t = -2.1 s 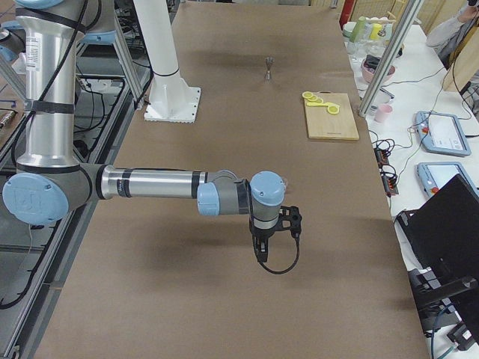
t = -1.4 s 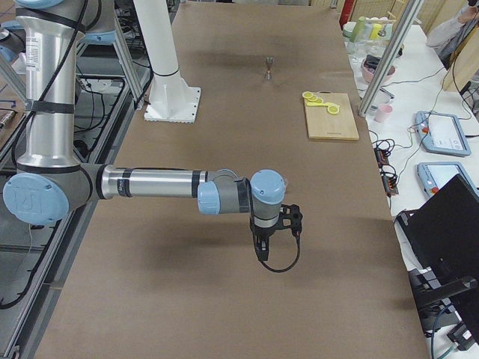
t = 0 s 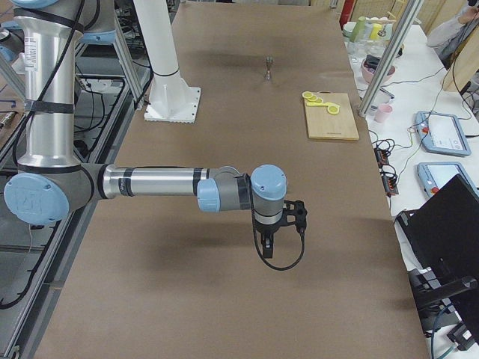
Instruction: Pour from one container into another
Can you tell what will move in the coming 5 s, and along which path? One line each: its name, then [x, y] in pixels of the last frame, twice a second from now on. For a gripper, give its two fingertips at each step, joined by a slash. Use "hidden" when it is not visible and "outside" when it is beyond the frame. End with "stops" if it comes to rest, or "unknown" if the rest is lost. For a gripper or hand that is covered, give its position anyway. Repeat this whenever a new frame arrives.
robot's left gripper: outside/[257, 1] outside/[256, 1] outside/[256, 1] outside/[257, 1] outside/[258, 1] outside/[259, 2] [259, 7]/[260, 12] [264, 14]/[265, 19] [263, 19]/[266, 24] [259, 23]/[262, 28] [252, 33]/[254, 38]
robot's right gripper: [266, 228]/[267, 254] [268, 226]/[268, 253] [265, 229]/[266, 255] [266, 223]/[268, 250] [268, 212]/[273, 238] [262, 208]/[271, 233] [256, 203]/[266, 227] [251, 200]/[262, 223] [249, 199]/[260, 221] [251, 198]/[261, 219] [258, 186]/[271, 204]

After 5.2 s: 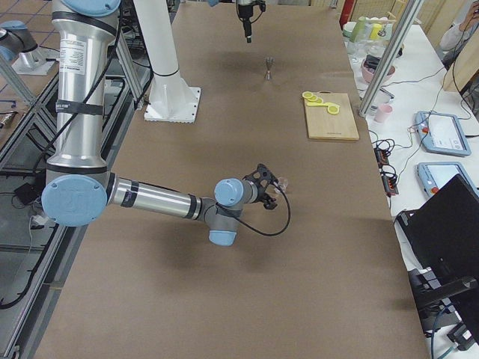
robot's left gripper: [248, 37]/[250, 42] [236, 50]/[236, 55] [232, 56]/[231, 61] [240, 58]/[239, 64] [245, 60]/[245, 67] [250, 64]/[251, 71] [259, 61]/[261, 69] [261, 64]/[263, 72] [266, 63]/[269, 71] stops
robot's right gripper: [260, 184]/[274, 200] [259, 188]/[276, 201] [257, 186]/[274, 197] [255, 185]/[273, 197] [255, 186]/[274, 196] [260, 182]/[279, 191] [263, 182]/[283, 191] [267, 186]/[286, 193] [270, 183]/[289, 190] stops

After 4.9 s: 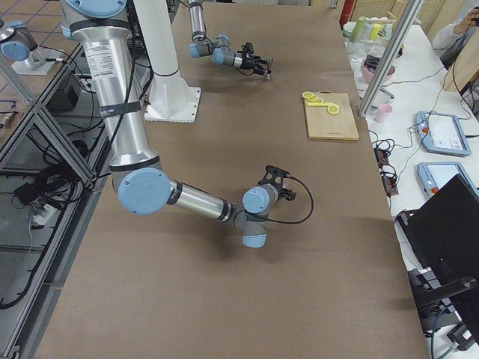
clear glass measuring cup: [281, 186] [281, 186] [281, 186] [282, 186] [282, 186] [283, 186] [284, 186] [285, 186] [286, 185] [288, 180] [292, 166]
steel jigger: [269, 68] [269, 68] [269, 68] [269, 68] [269, 68] [269, 68] [269, 68] [269, 68] [272, 65] [276, 61] [279, 61]
robot's left gripper: [268, 64]/[271, 73] [268, 64]/[271, 72] [267, 66]/[270, 74] [267, 67]/[270, 74] [269, 66]/[271, 73] [270, 65]/[273, 72] [271, 67]/[274, 73] [273, 69]/[274, 71] [275, 67]/[275, 69] [281, 60]/[281, 62] [285, 62]/[284, 64]
robot's right gripper: [273, 184]/[291, 191] [274, 183]/[292, 190] [276, 183]/[293, 190] [278, 182]/[293, 189] [279, 183]/[293, 189] [280, 183]/[293, 188] [281, 184]/[292, 189] [280, 185]/[291, 190] [280, 185]/[290, 190] [282, 180]/[292, 185] [288, 164]/[298, 169]

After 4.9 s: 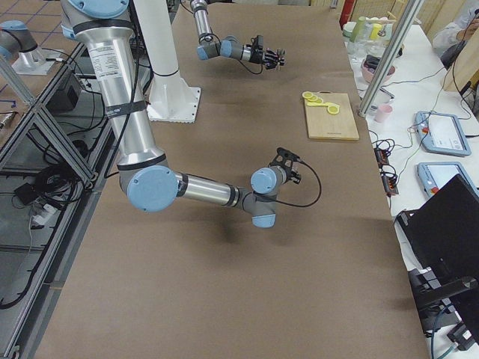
clear glass measuring cup: [292, 169] [295, 151] [295, 136] [292, 128] [289, 119] [285, 111] [278, 103] [271, 95] [270, 95] stops
steel jigger: [280, 59] [275, 68] [271, 76] [267, 81] [264, 85] [260, 89] [257, 93] [254, 96] stops
robot's left gripper: [284, 61]/[284, 63] [283, 70]/[282, 73] [274, 82]/[273, 84] [269, 90]/[268, 92] [268, 91]/[266, 93] [263, 96]/[261, 98] [261, 101]/[258, 102] [260, 101]/[257, 103] stops
robot's right gripper: [287, 168]/[297, 173] [292, 148]/[302, 152] [289, 138]/[300, 140] [285, 132]/[297, 131] [282, 123]/[293, 121] [280, 109]/[291, 107] [272, 102]/[283, 100] [266, 99]/[277, 97] stops

